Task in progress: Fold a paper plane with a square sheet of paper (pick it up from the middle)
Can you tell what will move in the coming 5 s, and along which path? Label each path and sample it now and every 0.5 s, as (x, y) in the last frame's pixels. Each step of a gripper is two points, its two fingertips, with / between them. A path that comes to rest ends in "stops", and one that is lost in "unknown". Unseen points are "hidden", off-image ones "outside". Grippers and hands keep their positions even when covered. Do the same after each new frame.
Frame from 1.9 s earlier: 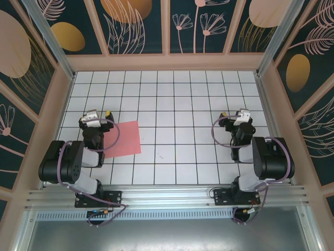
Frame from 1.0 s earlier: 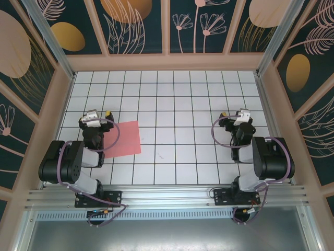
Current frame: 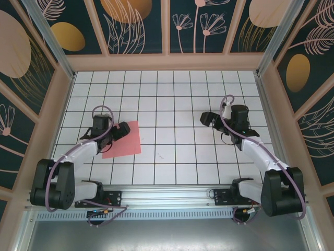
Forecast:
pink square paper sheet: (121, 139) (129, 135) (162, 132) (182, 134) (184, 135) (184, 135) (186, 137) (188, 139) stops
robot's left gripper: (112, 136)/(126, 128) (117, 139)/(130, 133) (154, 133)/(167, 129) (174, 134)/(188, 130) (139, 125)/(154, 118) (129, 123)/(145, 115) (119, 127)/(135, 118) (119, 127)/(135, 120) (122, 125)/(139, 119) (125, 126)/(142, 121) (128, 125)/(145, 120)
robot's right gripper: (202, 116)/(216, 120) (198, 120)/(212, 125) (202, 125)/(216, 131) (204, 126)/(218, 132) (178, 127)/(190, 128) (168, 131)/(180, 132) (165, 142)/(175, 142) (174, 139)/(187, 137) (181, 136)/(196, 136) (182, 139)/(196, 138) (184, 139)/(196, 138)

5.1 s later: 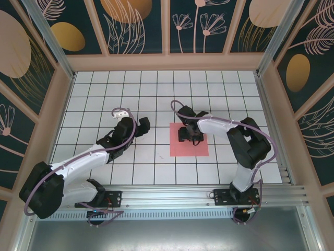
pink square paper sheet: (188, 139) (188, 139) (188, 139) (185, 137) (180, 134) (181, 135) (181, 135) (184, 136) stops
robot's left gripper: (128, 125)/(145, 120) (128, 125)/(145, 120) (128, 125)/(145, 120) (128, 125)/(145, 120) (128, 124)/(145, 120) (128, 124)/(145, 119) (132, 126)/(148, 122) (142, 126)/(156, 123) (150, 127)/(162, 125) (153, 128)/(163, 126) (157, 129)/(167, 127)
robot's right gripper: (183, 139)/(196, 138) (181, 138)/(196, 137) (182, 138)/(195, 137) (182, 136)/(190, 136) (172, 131)/(178, 132) (166, 126)/(171, 128) (182, 132)/(189, 135) (188, 134)/(198, 136) stops

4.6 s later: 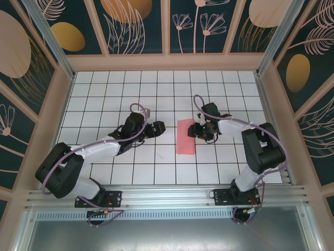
robot's left gripper: (154, 128)/(164, 126) (158, 129)/(167, 127) (160, 130)/(169, 128) (161, 129)/(169, 128) (162, 129)/(170, 128) (162, 129)/(171, 128) (163, 129)/(171, 127) (163, 129)/(171, 128) (164, 129)/(172, 128) (169, 130)/(175, 129) (176, 130)/(177, 130)

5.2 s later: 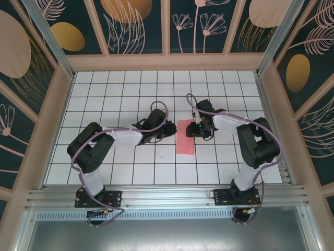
robot's left gripper: (174, 130)/(175, 129) (173, 128)/(175, 127) (175, 130)/(176, 129) (180, 131)/(181, 130) (181, 133)/(182, 133) stops
robot's right gripper: (189, 135)/(197, 135) (189, 135)/(197, 135) (189, 135)/(197, 135) (189, 135)/(197, 135) (189, 135)/(197, 136) (188, 135)/(197, 135) (191, 127)/(194, 128) (189, 135)/(190, 135) (192, 138)/(194, 139) (191, 135)/(193, 136) (192, 143)/(194, 144)

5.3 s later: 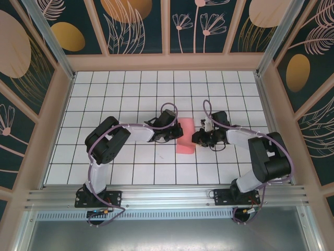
robot's right gripper: (191, 141)/(193, 142) (191, 147)/(192, 148) (190, 150)/(191, 151) (190, 150)/(191, 150) (191, 146)/(193, 146) (191, 135)/(193, 136) (190, 129)/(192, 130) (192, 129)/(193, 130) (191, 119)/(193, 120) stops

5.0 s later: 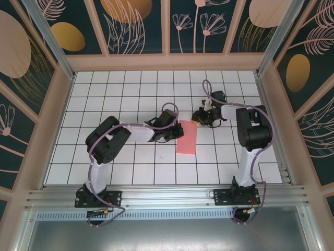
robot's right gripper: (192, 120)/(193, 121) (193, 118)/(195, 119) (192, 127)/(194, 128) (191, 131)/(193, 132) (191, 134)/(192, 135) (192, 140)/(194, 141) (191, 140)/(193, 141) (191, 143)/(193, 144) (190, 143)/(192, 144) (190, 149)/(192, 150) (190, 152)/(192, 153)

